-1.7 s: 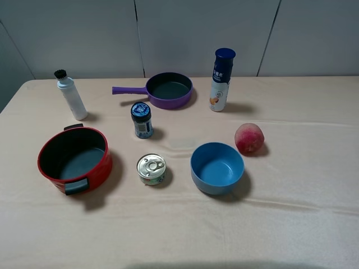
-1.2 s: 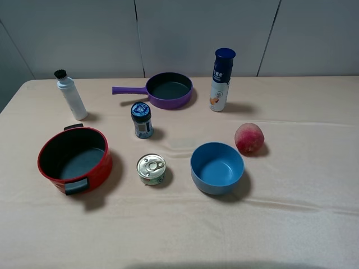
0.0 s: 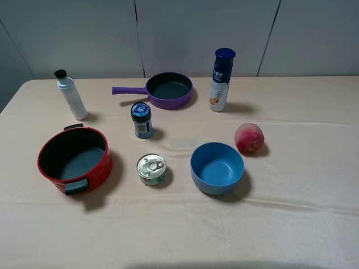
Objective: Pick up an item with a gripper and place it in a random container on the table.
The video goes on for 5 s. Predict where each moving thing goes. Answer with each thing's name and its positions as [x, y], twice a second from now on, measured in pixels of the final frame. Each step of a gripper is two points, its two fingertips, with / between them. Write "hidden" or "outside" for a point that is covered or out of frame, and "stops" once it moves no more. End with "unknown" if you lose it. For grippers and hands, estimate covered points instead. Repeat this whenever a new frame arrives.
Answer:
black robot gripper: outside outside outside outside outside [4, 94]/[0, 85] [23, 84]/[16, 74] [48, 71]/[39, 59] [59, 69]/[51, 59] [73, 76]/[65, 63] [84, 85]/[76, 71]

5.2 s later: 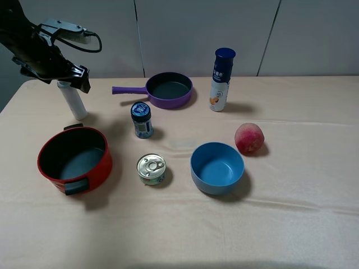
white bottle with black brush top: [71, 96] [71, 96] [72, 96] [73, 96] [73, 96] [72, 94] [70, 92] [82, 84] [98, 74] [124, 74] [167, 90]
black robot gripper: [88, 90]/[80, 76] [92, 97]/[84, 82] [90, 96]/[83, 84] [87, 96]/[82, 86] [84, 95]/[81, 87] [83, 93]/[80, 85] [82, 91]/[78, 83] [94, 83]/[91, 75] [111, 73]/[107, 66] [137, 73]/[133, 65] [180, 90]/[176, 81]

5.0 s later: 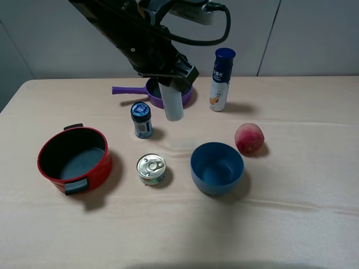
white bottle with black brush top: [170, 91] [187, 100] [204, 109] [213, 124] [215, 139] [216, 150] [216, 159] [213, 159] [217, 159] stops
black robot gripper: [183, 91]/[179, 82] [200, 101]/[196, 91] [217, 110]/[214, 99] [223, 126]/[223, 115] [223, 144]/[226, 132] [223, 156]/[227, 144] [223, 167]/[227, 154] [224, 167]/[228, 152] [228, 171]/[228, 150] [233, 175]/[225, 145] [235, 170]/[226, 139]

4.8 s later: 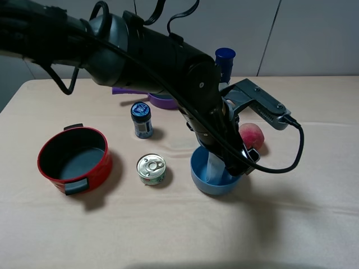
black robot gripper: [234, 175]/[225, 143] [238, 159]/[228, 129] [224, 145]/[225, 113] [170, 119]/[176, 86] [109, 138]/[113, 112] [50, 169]/[49, 153] [4, 192]/[0, 184] outside outside outside outside

